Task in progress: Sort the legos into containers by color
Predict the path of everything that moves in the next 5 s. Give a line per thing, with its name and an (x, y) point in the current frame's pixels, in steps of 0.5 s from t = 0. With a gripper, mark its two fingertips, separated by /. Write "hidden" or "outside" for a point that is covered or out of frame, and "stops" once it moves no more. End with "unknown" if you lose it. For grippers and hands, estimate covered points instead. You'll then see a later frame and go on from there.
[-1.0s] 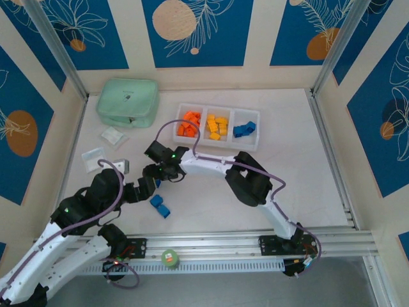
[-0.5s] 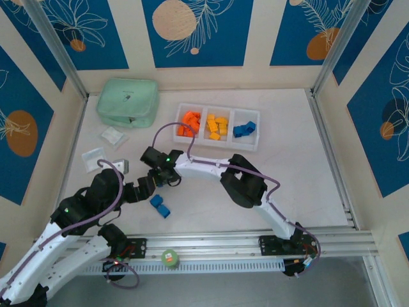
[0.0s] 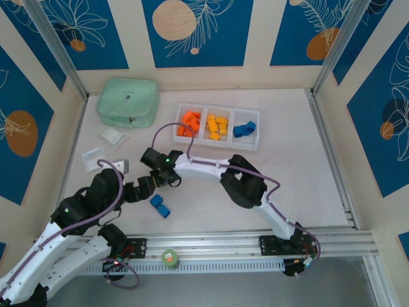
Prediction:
blue lego brick: (159, 183) hidden hidden (241, 136) stops
robot's left gripper: (129, 185)/(152, 181) (136, 182)/(158, 178) (160, 171)/(180, 168) (174, 168)/(193, 165) (169, 166)/(188, 164) (148, 175)/(169, 172) (130, 187)/(152, 182) (122, 190)/(144, 184) (122, 190)/(144, 184) (122, 190)/(144, 183) (140, 180)/(161, 174)
robot's right gripper: (161, 180)/(166, 179) (178, 168)/(183, 167) (225, 137)/(230, 138) (240, 129)/(247, 130) (232, 129)/(245, 130) (193, 165)/(208, 161) (160, 193)/(175, 186) (149, 201)/(164, 192) (155, 200)/(165, 192) (159, 196)/(167, 191) (201, 151)/(210, 150)

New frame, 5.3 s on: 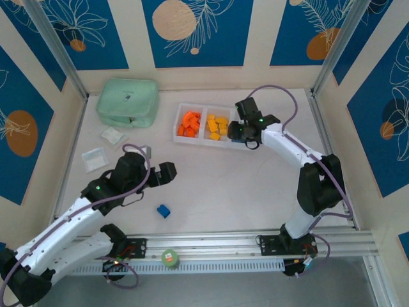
robot's left gripper: (153, 173)/(173, 168) (162, 167)/(181, 162) (159, 167)/(178, 162) (143, 179)/(163, 174) (126, 190)/(147, 184) (121, 193)/(143, 186) (121, 193)/(143, 186) (129, 187)/(150, 180) (150, 172)/(170, 167) (156, 166)/(175, 160) (128, 156)/(150, 148)
robot's right gripper: (233, 133)/(242, 134) (241, 124)/(253, 125) (226, 133)/(242, 133) (185, 172)/(202, 166) (162, 203)/(177, 194) (157, 211)/(169, 202) (162, 208)/(168, 203) (173, 180)/(179, 177) (230, 128)/(237, 128) (238, 115)/(249, 116) (257, 119)/(280, 123)

